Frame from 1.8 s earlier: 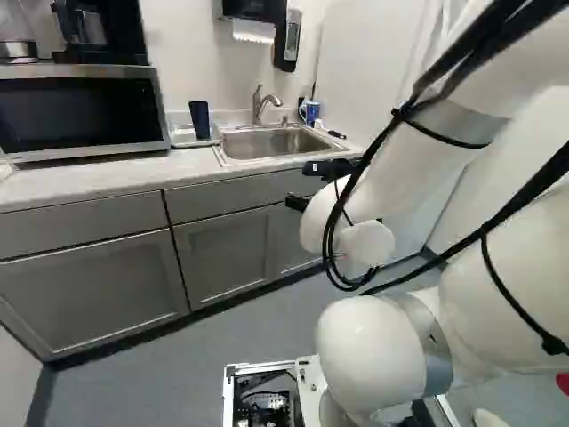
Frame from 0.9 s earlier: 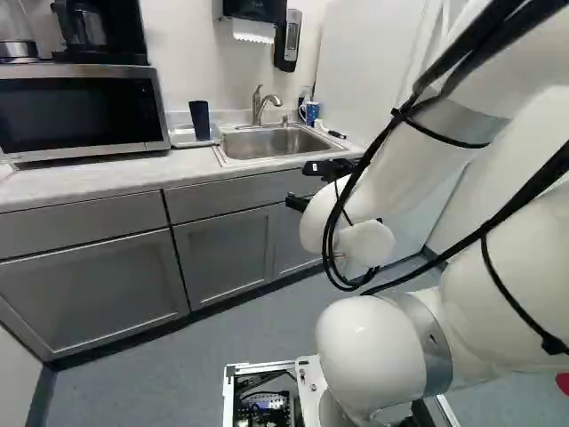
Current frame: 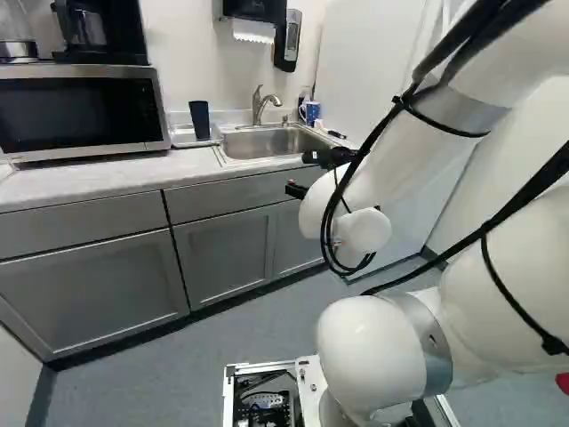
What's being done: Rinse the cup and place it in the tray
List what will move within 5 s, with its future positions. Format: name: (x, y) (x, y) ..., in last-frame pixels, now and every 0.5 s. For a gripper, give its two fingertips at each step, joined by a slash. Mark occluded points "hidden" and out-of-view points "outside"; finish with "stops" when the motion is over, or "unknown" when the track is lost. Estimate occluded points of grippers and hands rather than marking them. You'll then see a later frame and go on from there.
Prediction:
black two-finger gripper: (291, 182)/(329, 180) (291, 171)/(329, 168) (290, 158)/(328, 157) (290, 147)/(328, 145) (290, 135)/(328, 135) (290, 125)/(328, 125) (289, 117)/(327, 117) (289, 109)/(327, 109) (289, 102)/(327, 103) (289, 94)/(327, 95) (289, 86)/(327, 88)

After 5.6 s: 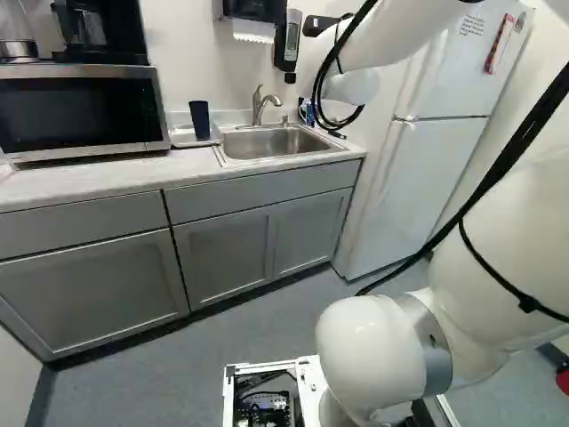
metal faucet handle: (258, 93) (258, 93) (258, 93) (258, 93) (258, 93) (260, 93) (259, 93) (263, 93) (275, 94) (281, 95) (291, 96)
black two-finger gripper: (289, 77)/(327, 79) (290, 68)/(327, 71) (290, 60)/(328, 62) (290, 53)/(328, 56) stops

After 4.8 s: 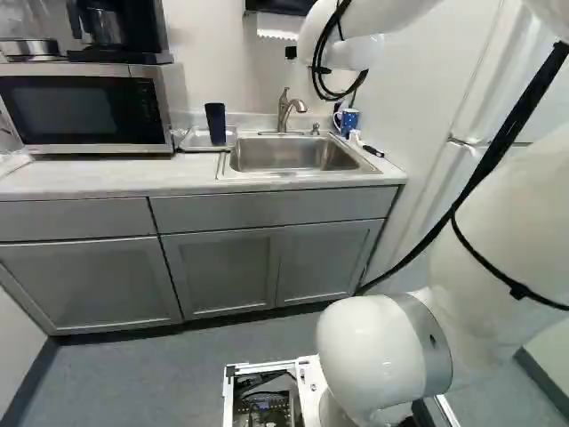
metal faucet handle: (284, 95) (300, 97) (315, 98) stops
black two-finger gripper: (290, 53)/(328, 56) (290, 53)/(328, 56) (290, 53)/(328, 56) (290, 53)/(328, 56) (290, 54)/(328, 57) (290, 55)/(328, 58) (288, 63)/(327, 65) (287, 73)/(326, 75) (285, 83)/(325, 85) (284, 90)/(324, 92) (284, 93)/(323, 96)

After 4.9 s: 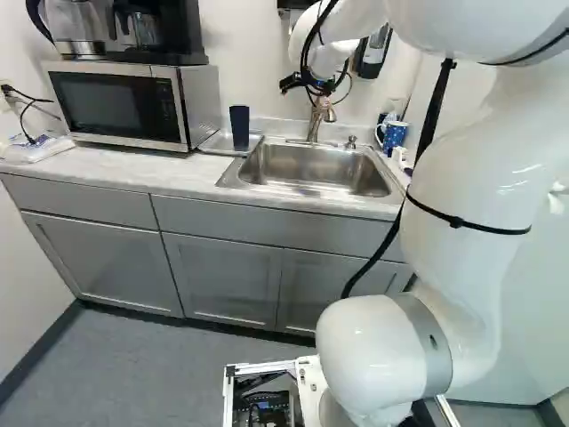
black two-finger gripper: (284, 93)/(323, 95) (284, 95)/(322, 97) (284, 98)/(322, 100) (284, 96)/(322, 98) (285, 94)/(322, 96) (286, 92)/(322, 95) (286, 91)/(323, 94) (286, 90)/(323, 93) (288, 91)/(326, 93) (291, 92)/(331, 95) (292, 94)/(334, 97)

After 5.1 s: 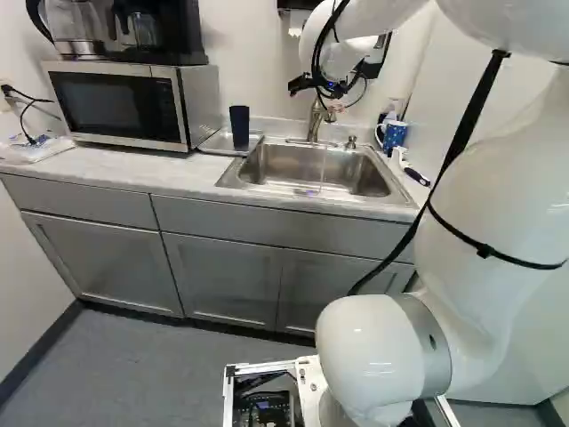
black two-finger gripper: (293, 94)/(335, 98) (296, 101)/(340, 105) (298, 121)/(345, 125) (299, 138)/(344, 141) (299, 139)/(344, 142) (291, 140)/(335, 142) (275, 137)/(318, 138) (260, 131)/(301, 131) (243, 123)/(284, 121) (232, 115)/(272, 113) (229, 115)/(267, 113)

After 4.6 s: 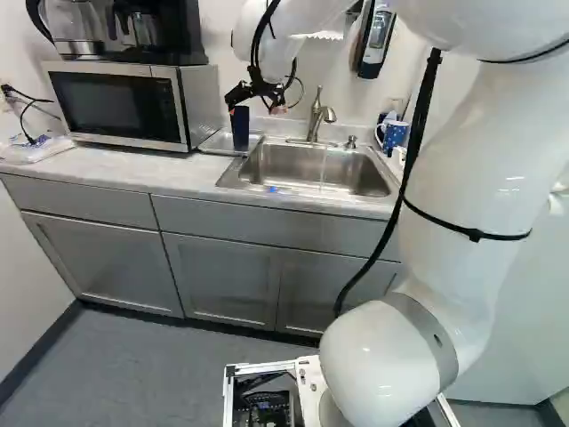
black two-finger gripper: (231, 114)/(270, 112) (229, 115)/(266, 113) (228, 117)/(264, 115) (227, 118)/(262, 117) (227, 120)/(261, 118) (226, 121)/(260, 120) (226, 122)/(260, 121) stops

